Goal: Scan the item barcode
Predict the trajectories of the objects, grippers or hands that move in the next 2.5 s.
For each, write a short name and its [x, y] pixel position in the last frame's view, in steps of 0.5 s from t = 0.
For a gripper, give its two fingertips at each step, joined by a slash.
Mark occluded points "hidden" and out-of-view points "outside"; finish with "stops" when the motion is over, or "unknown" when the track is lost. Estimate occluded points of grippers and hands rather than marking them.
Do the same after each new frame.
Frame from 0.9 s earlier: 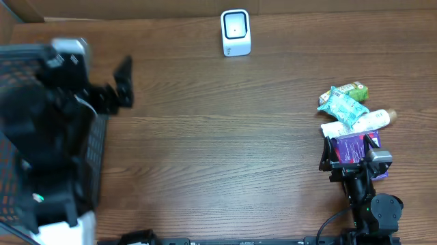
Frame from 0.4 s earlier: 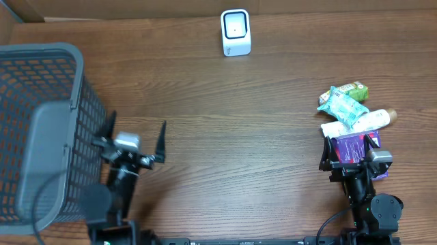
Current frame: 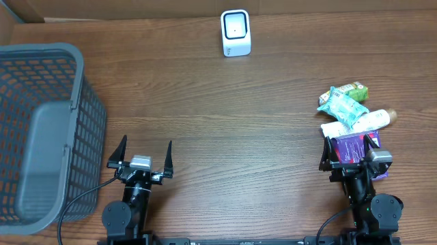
robot's left gripper: [127, 136]/[166, 141] [122, 144]/[160, 145] stops

